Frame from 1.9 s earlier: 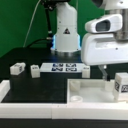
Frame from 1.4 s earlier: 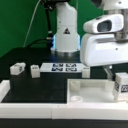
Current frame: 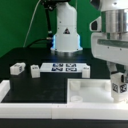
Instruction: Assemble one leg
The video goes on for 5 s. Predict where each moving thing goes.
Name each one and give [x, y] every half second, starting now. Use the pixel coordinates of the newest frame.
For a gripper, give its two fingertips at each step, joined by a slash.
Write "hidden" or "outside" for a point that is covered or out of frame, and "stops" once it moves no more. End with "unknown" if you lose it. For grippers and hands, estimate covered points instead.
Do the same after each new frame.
robot gripper: [114, 76]/[124, 82] [107, 77]/[127, 82] [107, 79]/[127, 80] [112, 81]/[127, 78] [113, 80]/[127, 80] [114, 79]/[127, 81] [115, 77]/[125, 83] [110, 77]/[127, 83] [105, 79]/[127, 80] [108, 80]/[127, 80] [112, 81]/[127, 79]

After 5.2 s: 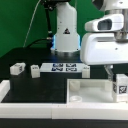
robot gripper: [114, 81]/[127, 79] [113, 79]/[127, 82] [116, 77]/[125, 83] [116, 77]/[126, 84] [106, 78]/[127, 83] [107, 81]/[127, 81] [110, 82]/[127, 80] [114, 82]/[127, 80] [112, 80]/[127, 82] [116, 78]/[125, 83] [115, 77]/[127, 83]

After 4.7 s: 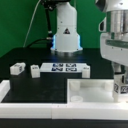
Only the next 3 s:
white table leg with tags: [121, 90] [121, 90] [121, 90] [121, 90] [117, 89] [108, 88] [103, 88]
white square tabletop: [97, 94] [97, 94] [97, 94] [96, 94] [94, 93] [89, 91] [86, 90]
robot gripper: [118, 77]/[125, 83] [113, 76]/[127, 83] [106, 79]/[127, 80] [109, 81]/[127, 78] [110, 80]/[124, 79] [102, 77]/[116, 81] [98, 76]/[110, 82]

